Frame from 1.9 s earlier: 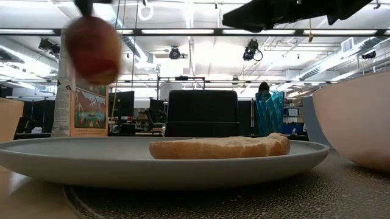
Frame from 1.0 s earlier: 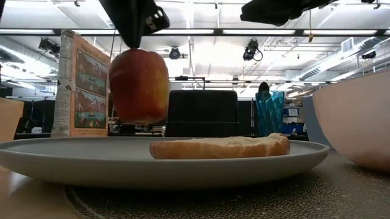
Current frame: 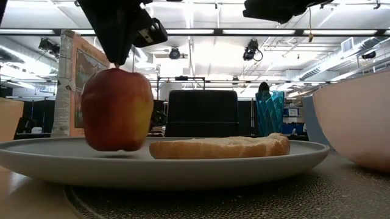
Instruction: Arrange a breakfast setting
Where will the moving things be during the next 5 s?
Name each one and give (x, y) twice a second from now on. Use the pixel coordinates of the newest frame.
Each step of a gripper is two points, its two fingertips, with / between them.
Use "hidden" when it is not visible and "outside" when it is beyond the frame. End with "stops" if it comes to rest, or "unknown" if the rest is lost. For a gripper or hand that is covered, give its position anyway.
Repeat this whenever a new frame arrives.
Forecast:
red apple: (117, 109) (122, 113) (128, 116) stops
robot's left gripper: (117, 63)/(115, 62) (125, 67)/(111, 57) (115, 44)/(98, 33) (126, 29)/(110, 16) (120, 41)/(100, 31) (103, 82)/(83, 81) (144, 64)/(141, 71) (132, 59)/(124, 68) (121, 58)/(117, 65) (124, 50)/(121, 50) (125, 55)/(121, 54)
robot's right gripper: (244, 7)/(243, 15) (245, 8)/(243, 16) (245, 10)/(244, 17) (247, 15)/(245, 22) outside/(243, 9) (246, 3)/(243, 12) (243, 8)/(242, 18) (246, 21)/(247, 29) (242, 40)/(247, 41) (250, 66)/(253, 65) (261, 81)/(260, 78)

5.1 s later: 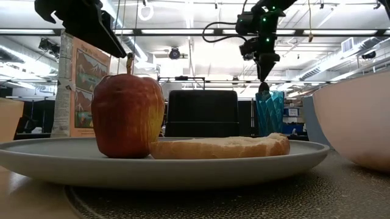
metal spoon: (267, 111) (267, 111) (268, 111) (269, 111) (270, 110) (269, 97) (262, 78) (258, 66) (261, 43) (251, 30) (273, 73)
translucent blue cup: (270, 117) (270, 117) (270, 117) (270, 117) (270, 117) (270, 117) (266, 117) (261, 117) stops
robot's left gripper: (124, 55)/(120, 55) (124, 56)/(120, 55) (123, 56)/(120, 55) (123, 56)/(120, 55) (123, 56)/(120, 55) (123, 56)/(120, 55) (123, 56)/(120, 55) (123, 56)/(120, 55) (122, 57)/(119, 55) (125, 42)/(119, 35) (120, 42)/(111, 33)
robot's right gripper: (261, 81)/(259, 78) (262, 82)/(260, 80) (261, 89)/(259, 88) (262, 90)/(261, 90) (268, 89)/(267, 89) (266, 79)/(266, 79) (263, 62)/(262, 61) (258, 48)/(257, 48) (265, 23)/(264, 23) (255, 12)/(254, 13) (263, 65)/(262, 66)

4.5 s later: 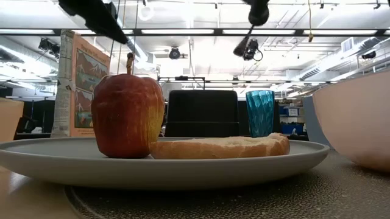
metal spoon: (251, 30) (273, 73) (295, 116) (300, 111) (304, 105) (324, 132) (337, 158) (341, 174) stops
pink bowl: (368, 120) (368, 120) (368, 120) (374, 120) (380, 120) stops
robot's left gripper: (125, 42)/(119, 35) (120, 42)/(111, 33) (119, 45)/(111, 36) (122, 47)/(114, 39) (121, 48)/(114, 40) (121, 48)/(114, 40) (124, 45)/(117, 37) (125, 40)/(115, 32) (113, 39)/(107, 31) (102, 36)/(101, 35) (94, 41)/(94, 41)
robot's right gripper: (255, 12)/(254, 13) (263, 65)/(262, 66) (272, 91)/(271, 92) (271, 94)/(270, 95) (269, 85)/(269, 86) (276, 98)/(275, 98) (282, 110)/(275, 116) (262, 75)/(253, 81) (258, 40)/(254, 44) (284, 28)/(283, 30) (301, 26)/(301, 26)

